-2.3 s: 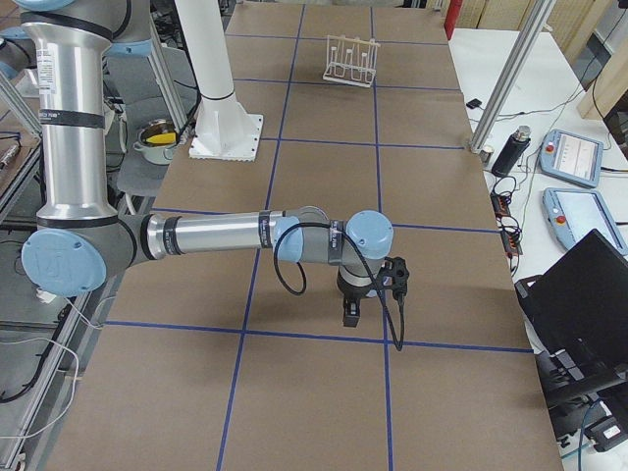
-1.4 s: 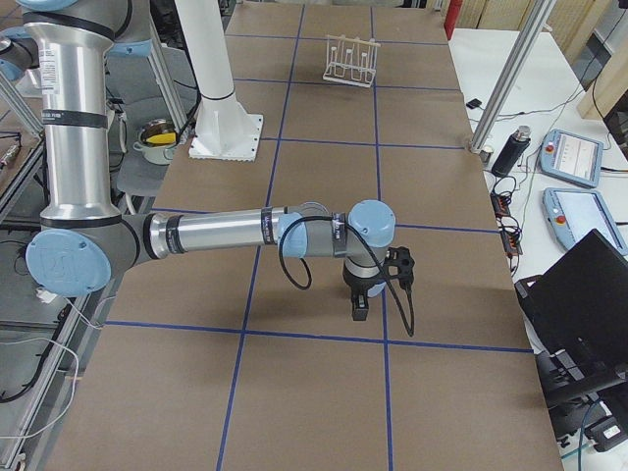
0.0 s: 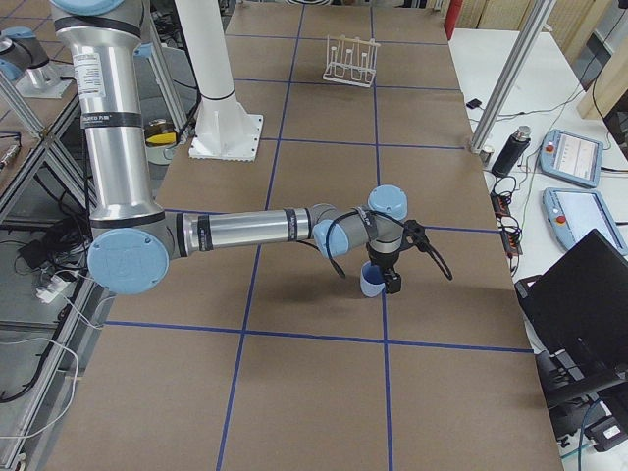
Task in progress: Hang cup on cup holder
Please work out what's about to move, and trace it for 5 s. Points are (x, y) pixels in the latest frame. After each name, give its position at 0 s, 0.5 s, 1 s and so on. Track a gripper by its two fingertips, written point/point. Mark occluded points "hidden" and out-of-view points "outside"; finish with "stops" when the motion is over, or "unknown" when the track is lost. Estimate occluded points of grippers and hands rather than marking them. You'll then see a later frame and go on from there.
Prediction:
light blue cup: (372, 281) (372, 281) (372, 281) (375, 266) (380, 238) hidden hidden hidden (339, 40) (329, 31) (319, 22)
robot's left gripper: outside/(366, 2) outside/(366, 2) outside/(366, 2) outside/(366, 2) outside/(366, 2) outside/(369, 3) (376, 8)/(376, 12) (377, 9)/(379, 4) (369, 11)/outside (340, 20)/outside (321, 19)/outside
robot's right gripper: (374, 265)/(388, 290) (373, 271)/(386, 296) (369, 272)/(382, 297) (371, 278)/(374, 283) (378, 260)/(379, 261) (389, 181)/(390, 182) (377, 122)/(378, 123) (357, 84)/(357, 86) (338, 53)/(338, 55) (321, 38)/(321, 39) (314, 33)/(314, 34)

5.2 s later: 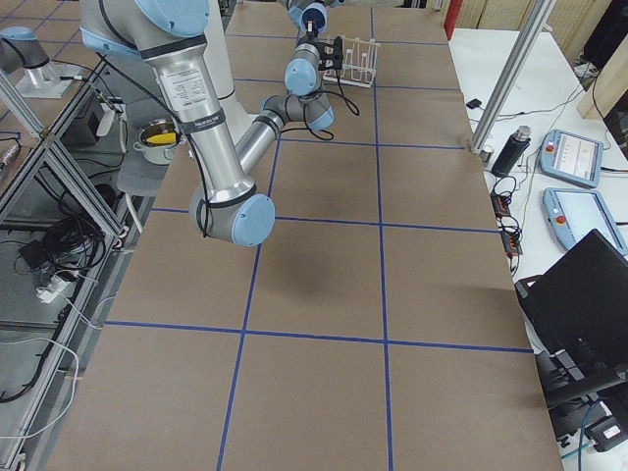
light blue cup: (314, 18) (313, 17) (312, 17) (312, 17) (311, 18) (310, 18) (310, 18) (308, 17) (319, 21) (340, 23) (356, 22)
robot's left gripper: (319, 19)/outside (314, 23)/outside (311, 24)/outside (309, 25)/outside (309, 25)/(316, 2) (308, 25)/(316, 2) (307, 23)/(313, 4) (306, 21)/(312, 2) (316, 23)/(321, 5) (341, 24)/(345, 11) (357, 11)/(359, 5)
robot's right gripper: (313, 32)/(313, 33) (312, 29)/(312, 31) (312, 30)/(312, 32) (311, 31)/(311, 33) (310, 32)/(310, 33) (310, 32)/(310, 34) (308, 30)/(309, 42) (307, 27)/(308, 56) (327, 50)/(328, 79) (378, 105)/(382, 135) (416, 164)/(428, 191)

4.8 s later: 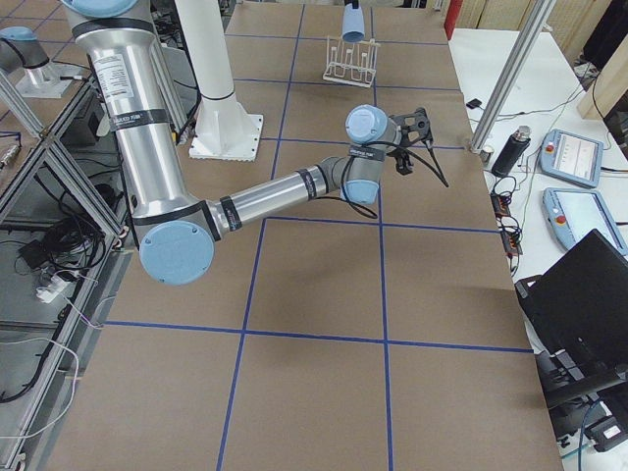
light blue cup: (353, 24) (362, 19) (361, 23) (358, 28) (362, 37) (365, 42) (368, 45) (368, 46) (368, 49) (365, 60) (363, 67)
robot's left gripper: (353, 16)/(356, 7) (362, 9)/(363, 5) (363, 7)/(362, 10) (359, 15)/(356, 23) (363, 25)/(359, 35) (369, 33)/(365, 42) (371, 32)/(367, 41) (371, 31)/(367, 41) (371, 36)/(367, 45) (369, 33)/(363, 46) (373, 16)/(369, 28)
robot's right gripper: (406, 143)/(415, 171) (421, 199)/(438, 223) (406, 235)/(420, 260) (388, 251)/(399, 278) (382, 255)/(392, 282) (383, 253)/(393, 281) (384, 251)/(394, 279) (383, 250)/(393, 278) (381, 251)/(391, 279) (381, 248)/(391, 276) (378, 254)/(387, 282)

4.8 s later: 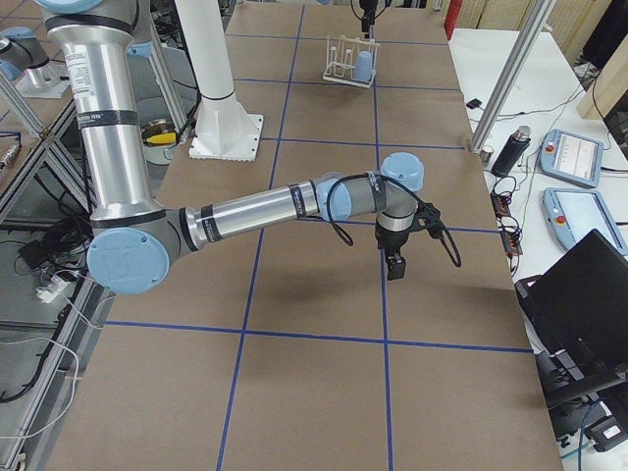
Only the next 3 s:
robot's left gripper: (371, 26)/(366, 39) outside/(369, 5) outside outside stops
robot's right gripper: (381, 249)/(391, 277) (369, 266)/(376, 295) (360, 276)/(362, 308) (356, 280)/(357, 313) (352, 284)/(352, 318) (349, 288)/(349, 321) (348, 288)/(348, 322)

